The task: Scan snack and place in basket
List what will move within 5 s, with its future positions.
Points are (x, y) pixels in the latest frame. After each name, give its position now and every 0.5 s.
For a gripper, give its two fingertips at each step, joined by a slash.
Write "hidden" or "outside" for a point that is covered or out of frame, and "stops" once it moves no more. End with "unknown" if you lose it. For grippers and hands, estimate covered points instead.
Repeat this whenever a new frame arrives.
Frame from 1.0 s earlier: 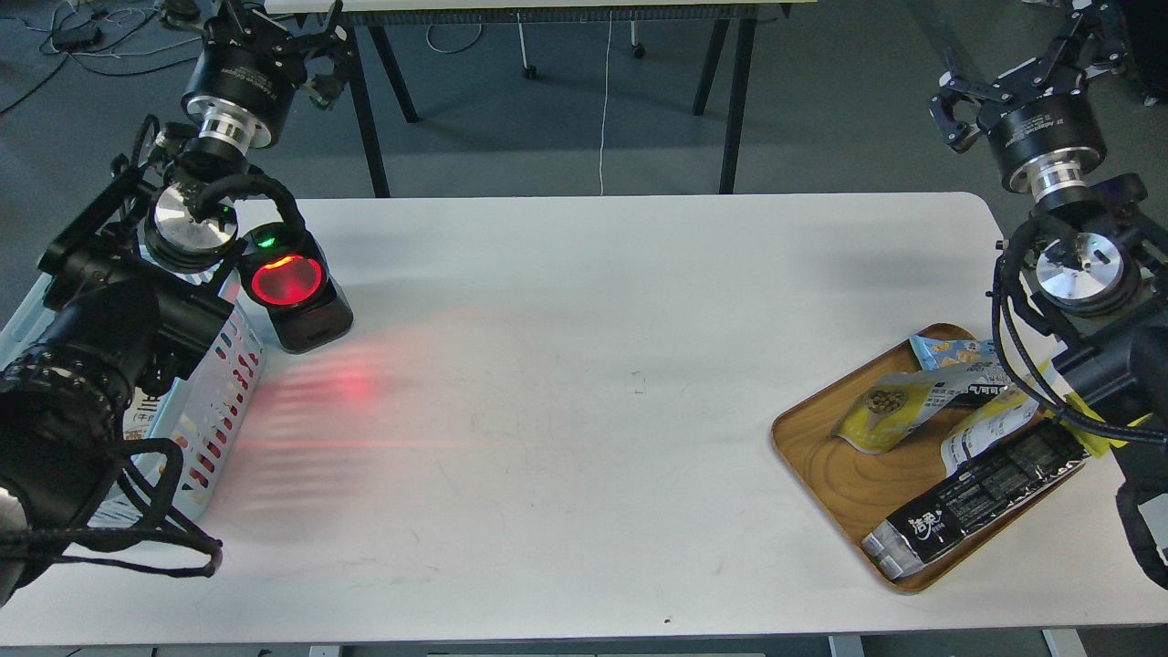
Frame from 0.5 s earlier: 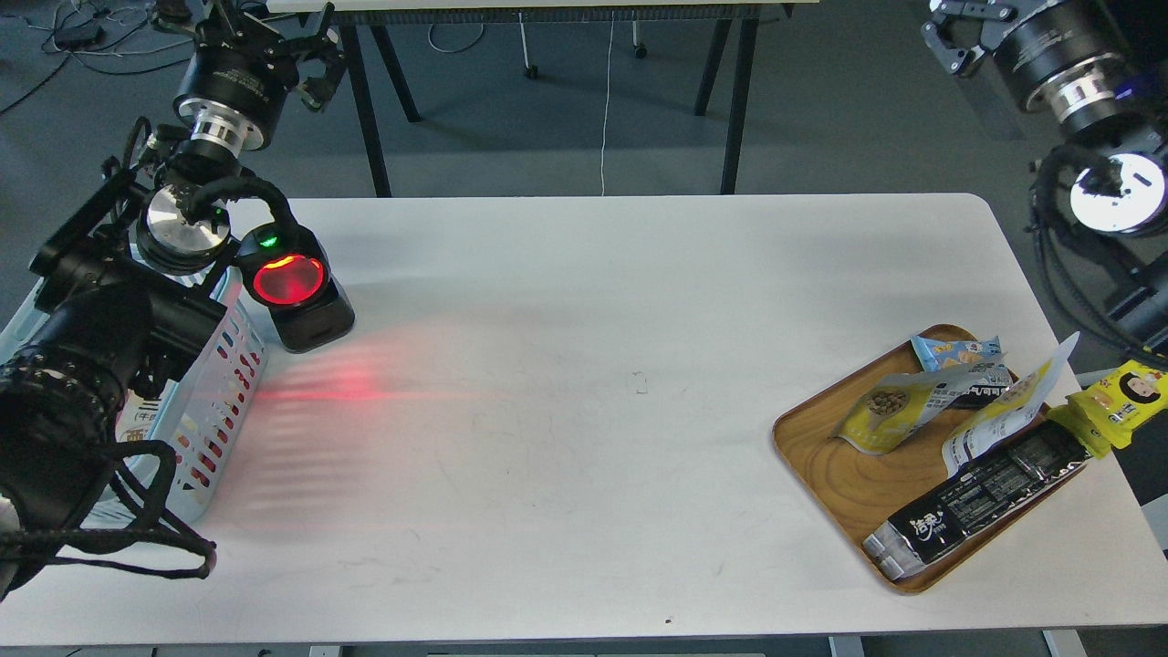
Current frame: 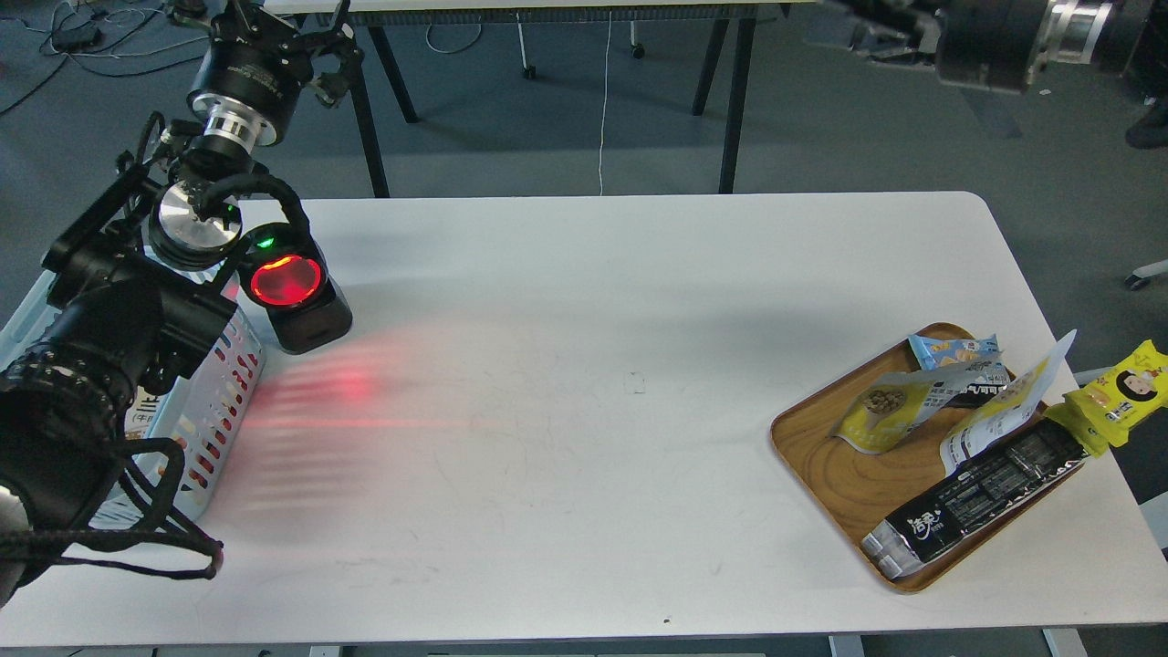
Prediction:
yellow and white snack pouch: (902, 405) (902, 405) (898, 409) (869, 377) (680, 285) (625, 300) (583, 325) (573, 353) stops
robot's left gripper: outside/(339, 12) outside/(339, 13) outside/(337, 21) outside/(339, 16) outside/(338, 12) outside/(334, 13) outside/(335, 18) outside/(334, 17) outside/(331, 12) outside outside
robot's right gripper: outside/(810, 28) (822, 371)/(841, 310) (918, 403)/(923, 377) (912, 363)/(912, 363) (718, 251)/(718, 251) (580, 308)/(580, 308) (578, 314)/(578, 314) (596, 322)/(596, 322) (580, 357)/(580, 298) (564, 234)/(594, 155) (789, 15)/(843, 7)

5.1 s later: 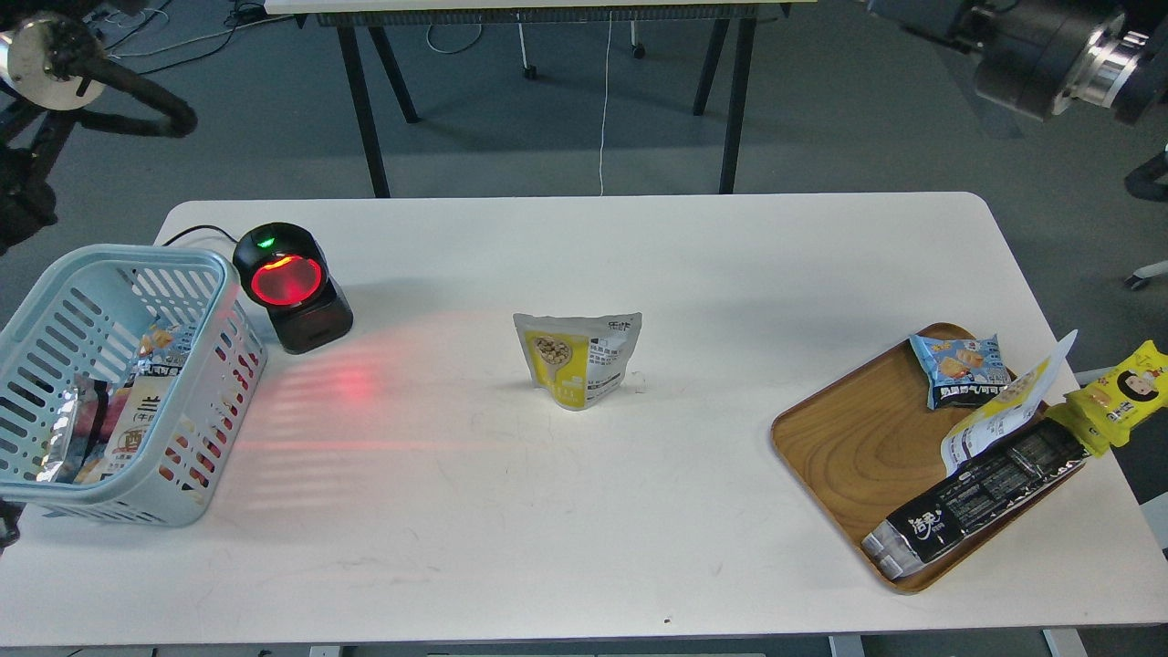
yellow and white snack pouch: (579, 358) (579, 358) (579, 358) (579, 357) (566, 342) (477, 301) (354, 310) (320, 317) (305, 287) (188, 172) (72, 258)
robot's left gripper: outside outside (641, 282)/(605, 218) (581, 336)/(572, 317) (563, 318)/(563, 318) (432, 274)/(432, 274) (317, 294)/(317, 294) (291, 293)/(291, 293) (293, 283)/(293, 283) (133, 119)/(132, 118) (9, 226)/(2, 220)
robot's right gripper: outside outside outside/(1014, 56) outside/(981, 65) outside/(987, 59) outside/(1003, 41) outside/(1024, 30) outside/(1017, 27) outside/(1019, 13) outside/(1010, 9) outside/(1011, 4)

